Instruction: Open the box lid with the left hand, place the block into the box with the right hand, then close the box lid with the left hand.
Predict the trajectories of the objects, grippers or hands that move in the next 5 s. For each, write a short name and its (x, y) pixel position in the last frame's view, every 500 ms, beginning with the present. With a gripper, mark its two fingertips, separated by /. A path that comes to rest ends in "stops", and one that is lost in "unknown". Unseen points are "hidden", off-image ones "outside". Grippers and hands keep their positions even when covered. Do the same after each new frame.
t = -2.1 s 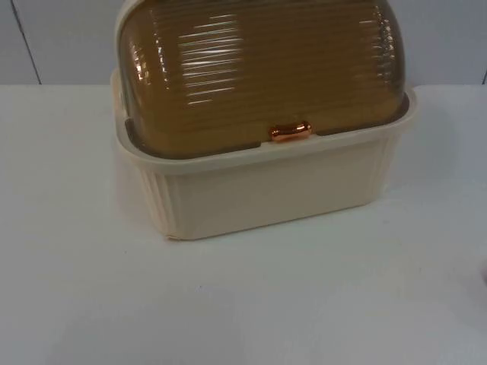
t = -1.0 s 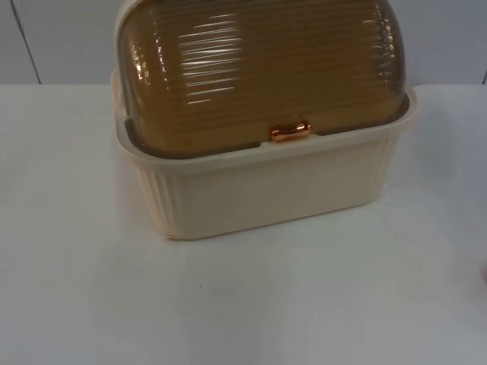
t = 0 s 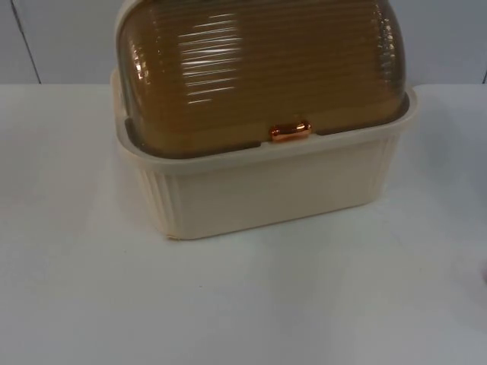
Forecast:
amber ribbed box lid: (262, 73) (262, 73) (262, 73) (262, 73) (262, 73) (262, 73) (262, 73) (262, 73) (262, 73) (262, 72) (261, 62)
robot's left gripper: outside (248, 29)/(291, 107) (272, 96)/(281, 180) (316, 89)/(326, 179) (319, 114)/(330, 203) (281, 97)/(295, 181) (305, 124)/(311, 160) (314, 147)/(314, 147) (324, 161)/(324, 162) (303, 148)/(303, 148) (294, 133)/(294, 133)

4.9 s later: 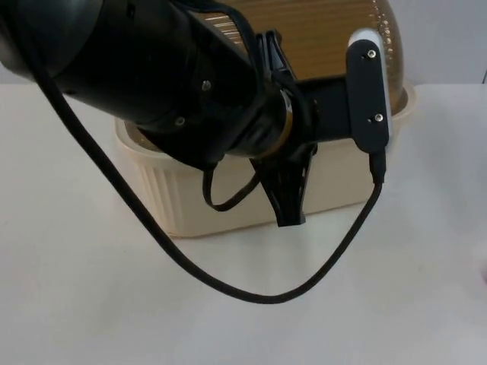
amber ribbed box lid: (261, 68) (262, 50) (262, 54) (262, 64) (262, 69) stops
robot's left gripper: (300, 142)/(300, 143) (281, 115)/(281, 115) (301, 109)/(301, 110) (288, 53)/(288, 53) (289, 75)/(289, 75) (294, 142)/(294, 142) (295, 152)/(295, 152) (298, 134)/(298, 134) (309, 144)/(309, 144) (301, 151)/(301, 151) (296, 150)/(296, 150)

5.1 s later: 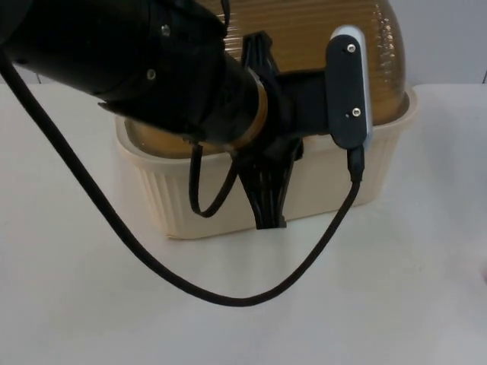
amber ribbed box lid: (262, 73) (262, 73) (262, 73) (262, 66) (261, 49) (260, 37) (258, 30) (257, 23) stops
robot's left gripper: (295, 156)/(295, 156) (291, 156)/(291, 156) (285, 153)/(285, 153) (282, 131)/(282, 131) (278, 120)/(278, 120) (271, 65)/(271, 65) (239, 29)/(239, 29) (237, 22)/(237, 22) outside outside outside

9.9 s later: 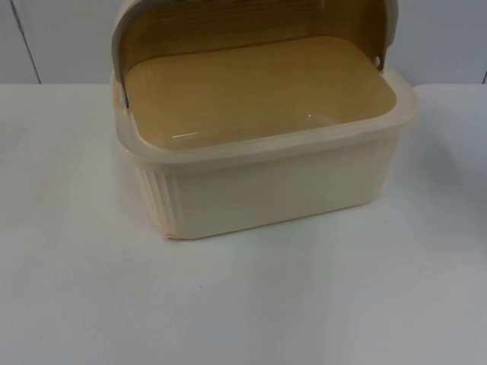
red block: hidden (439, 2) (398, 17) (350, 44) (317, 71) (248, 144) stops
robot's right gripper: outside outside (390, 29)/(429, 12) (342, 62)/(375, 46) (311, 86)/(341, 70) (302, 101)/(355, 71) (331, 13)/outside outside outside outside outside

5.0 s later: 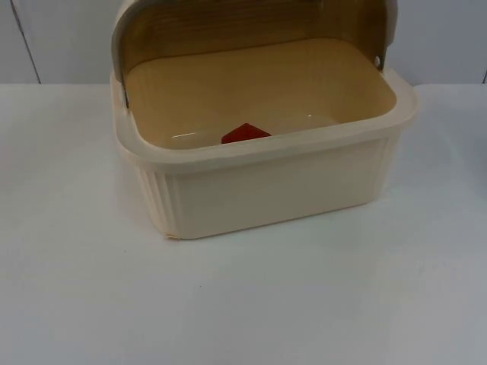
amber ribbed box lid: (255, 24) (255, 24) (255, 24) (255, 24) (255, 24) (255, 24) (256, 17) (259, 15) (261, 47) (262, 68) (262, 73)
robot's left gripper: outside outside outside outside outside outside (273, 1)/(273, 1) (284, 14)/(284, 14) (283, 48)/(284, 48) (298, 115)/(298, 115) (337, 5)/(337, 5)

